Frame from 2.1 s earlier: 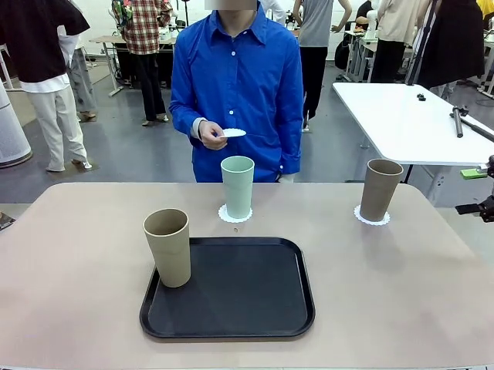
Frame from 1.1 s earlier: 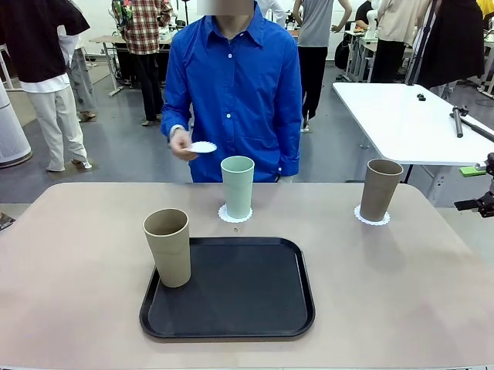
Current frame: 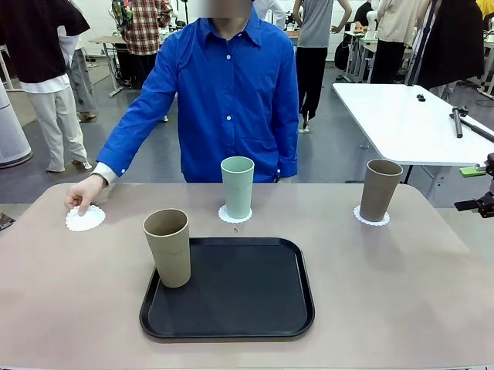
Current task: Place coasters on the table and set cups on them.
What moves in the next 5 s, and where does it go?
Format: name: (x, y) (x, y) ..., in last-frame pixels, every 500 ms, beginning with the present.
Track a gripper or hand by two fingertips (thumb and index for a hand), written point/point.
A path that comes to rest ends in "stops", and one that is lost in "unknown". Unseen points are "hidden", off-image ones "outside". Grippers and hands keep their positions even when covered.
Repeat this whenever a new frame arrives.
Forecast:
hand on the left: (81, 214)/(70, 207) (137, 178)/(130, 178) (242, 156)/(243, 164) (236, 157)/(239, 166) (230, 158)/(234, 167) outside outside outside outside outside outside
robot's left gripper: outside outside (4, 195)/(4, 219) (51, 173)/(50, 173) (72, 199)/(80, 188) (84, 205)/(93, 193) (84, 197)/(96, 187) (76, 210)/(101, 195) (104, 235)/(118, 214) (109, 237)/(123, 217) (108, 236)/(121, 216)

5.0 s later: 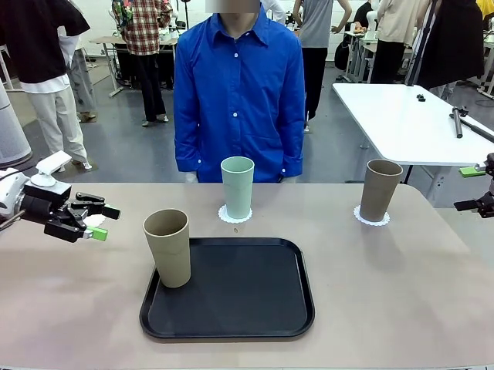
robot's left gripper: (108, 236)/(121, 216) (110, 240)/(124, 218) (116, 249)/(132, 226) (125, 262)/(142, 240) (137, 258)/(153, 237) (146, 263)/(163, 242) (150, 265)/(167, 244) (155, 268)/(173, 246) (163, 270)/(182, 248) (173, 270)/(188, 250) (176, 267)/(188, 251)

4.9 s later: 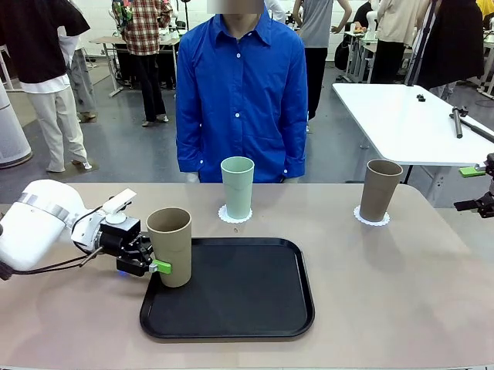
tan plastic cup: (171, 246) (168, 207) (164, 167) (156, 156) (147, 150) (85, 140) (62, 136) (59, 137) (57, 139) (53, 157) (56, 172)
robot's left gripper: (172, 269)/(188, 248) (172, 260)/(187, 240) (169, 192)/(182, 177) (166, 177)/(180, 162) (152, 172)/(165, 159) (88, 158)/(97, 147) (69, 153)/(78, 142) (69, 154)/(78, 142) (65, 157)/(76, 145) (53, 176)/(68, 164) (61, 190)/(73, 178)

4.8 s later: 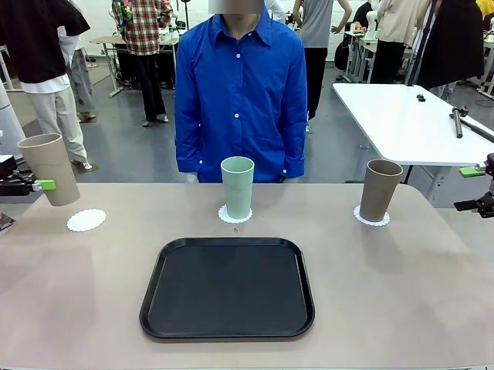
tan plastic cup: (51, 168) (63, 178) (74, 187) (74, 188) (74, 189) (73, 192) stops
robot's left gripper: (57, 185)/(71, 173) (68, 196)/(79, 184) (80, 203)/(90, 190) (81, 204)/(90, 191) (81, 205)/(90, 192) (78, 209)/(89, 194) stops

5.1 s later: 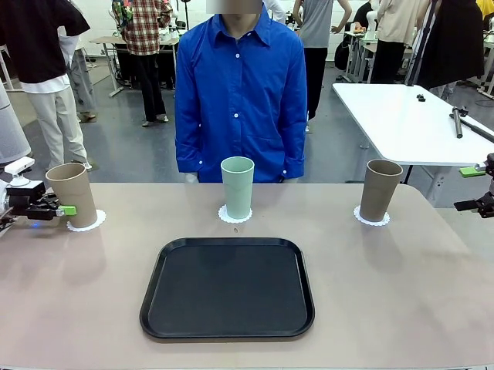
robot's left gripper: (78, 211)/(92, 196) (75, 214)/(91, 200) (71, 214)/(87, 200) (70, 214)/(87, 200) (71, 213)/(87, 199) (69, 214)/(85, 199) (67, 215)/(83, 200) (60, 217)/(78, 203) (42, 212)/(58, 198) (25, 188)/(34, 178) (7, 170)/(16, 164)

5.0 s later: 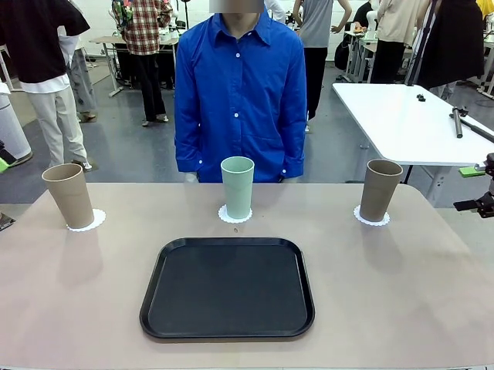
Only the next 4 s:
robot's left gripper: (7, 170)/(16, 164) outside outside outside outside outside outside outside outside

